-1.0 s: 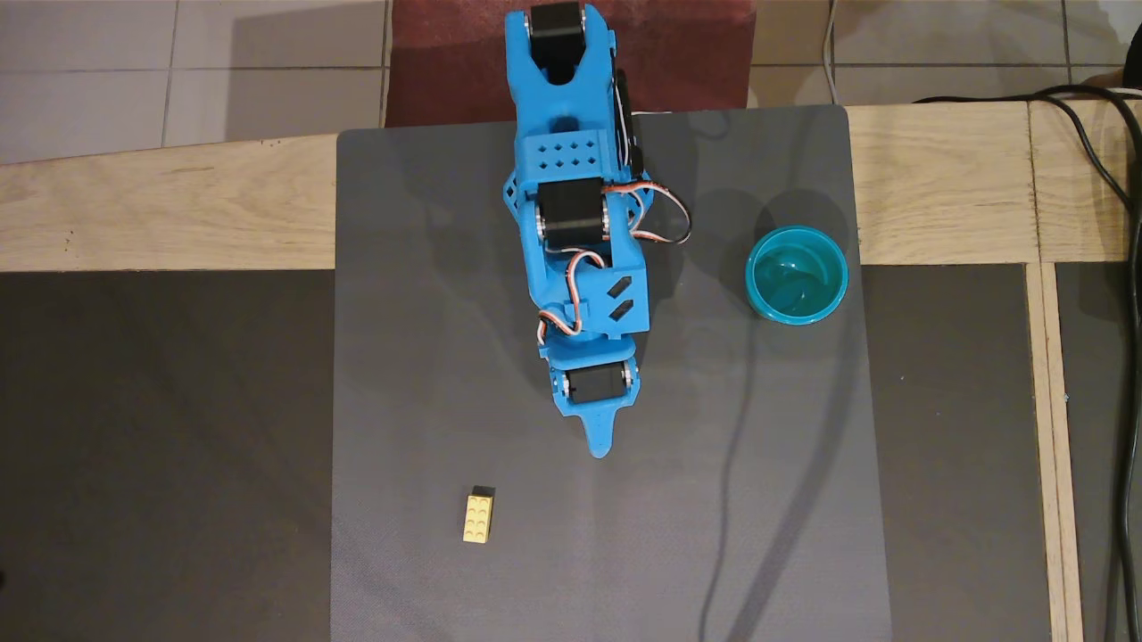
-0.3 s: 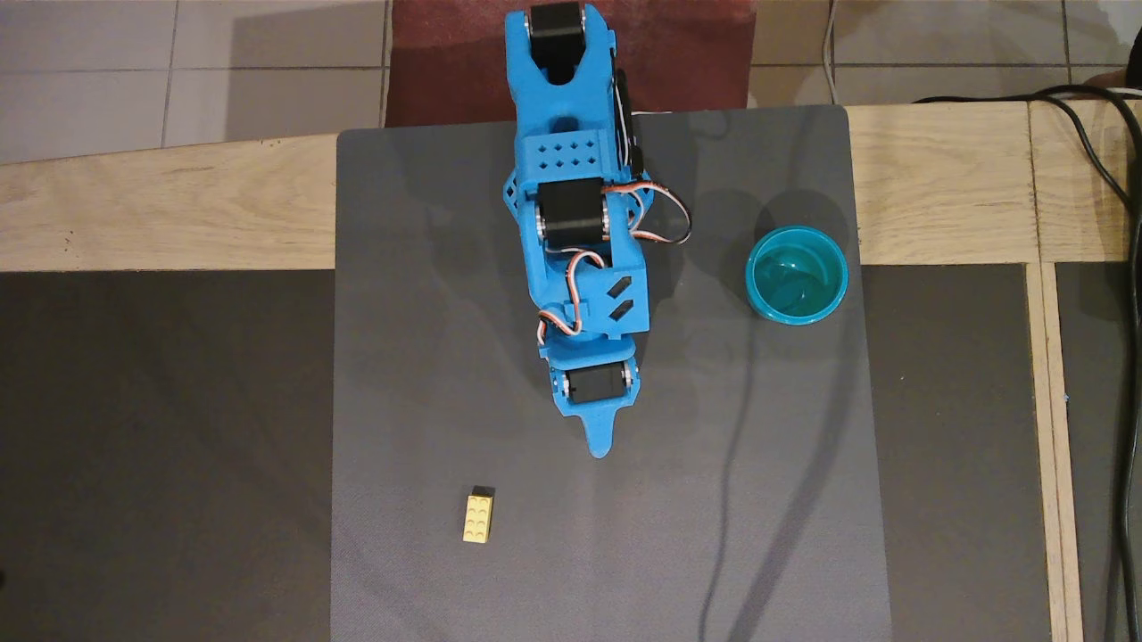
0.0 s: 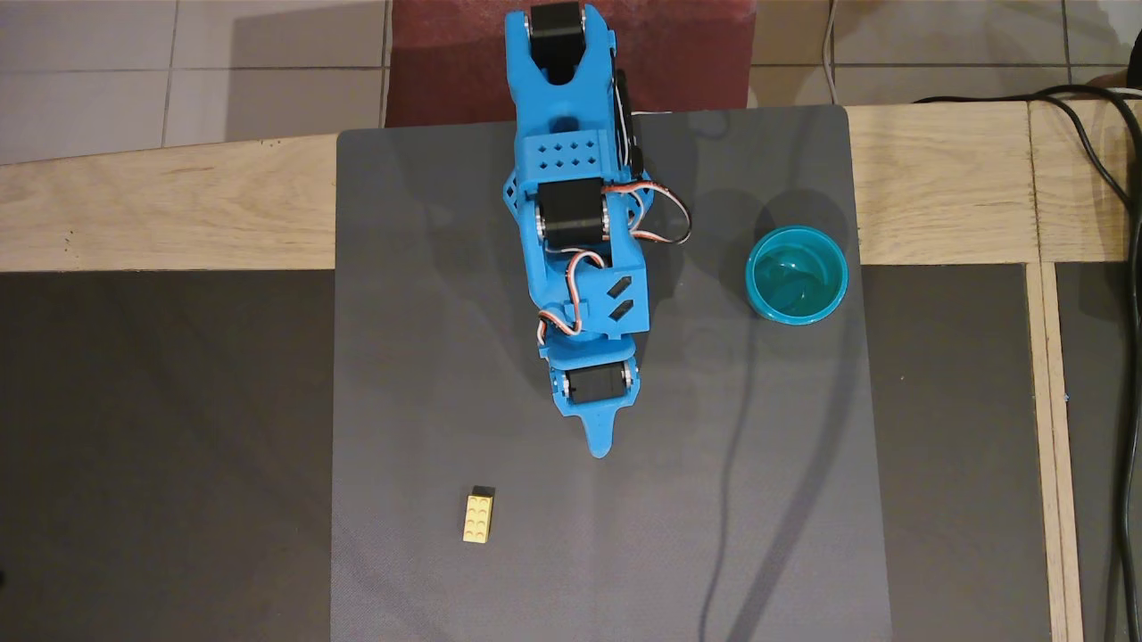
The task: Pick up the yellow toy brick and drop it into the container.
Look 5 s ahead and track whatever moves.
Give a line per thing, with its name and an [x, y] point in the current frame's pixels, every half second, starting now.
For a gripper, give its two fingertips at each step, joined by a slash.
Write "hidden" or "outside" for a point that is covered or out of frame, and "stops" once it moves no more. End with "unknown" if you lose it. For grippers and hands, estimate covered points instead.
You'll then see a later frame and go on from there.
blue robot gripper: [598, 446]/[600, 455] [598, 446]/[600, 455] [608, 446]/[610, 455] [616, 523]/[621, 529] [519, 511]/[530, 515] [488, 494]/[521, 500] [483, 508]/[549, 516] [470, 520]/[548, 527] [450, 521]/[525, 528] [466, 528]/[531, 534] [505, 538]/[558, 541]

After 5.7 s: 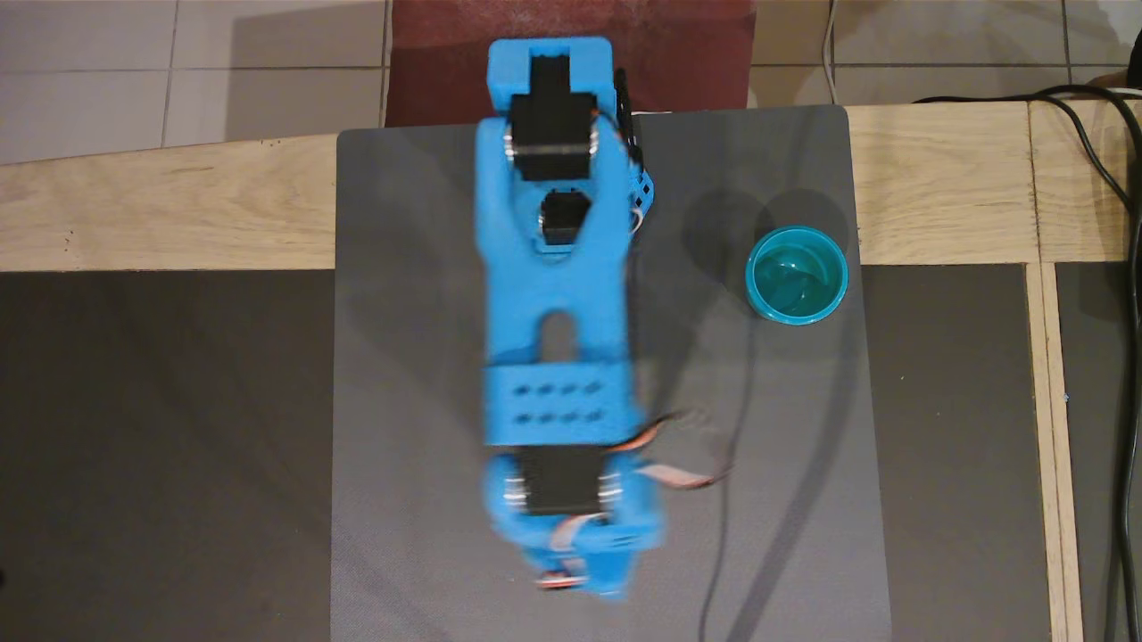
yellow toy brick: hidden hidden hidden [804, 297] [810, 260] [785, 281] [778, 289] stops
blue robot gripper: [560, 551]/[594, 551] [646, 454]/[680, 452] [732, 358]/[766, 353] [786, 295]/[820, 287] [793, 260]/[827, 248] [787, 271]/[832, 263] [677, 349]/[703, 350] [542, 440]/[541, 451] [557, 446]/[555, 455] [565, 445]/[564, 454] [566, 444]/[566, 453]

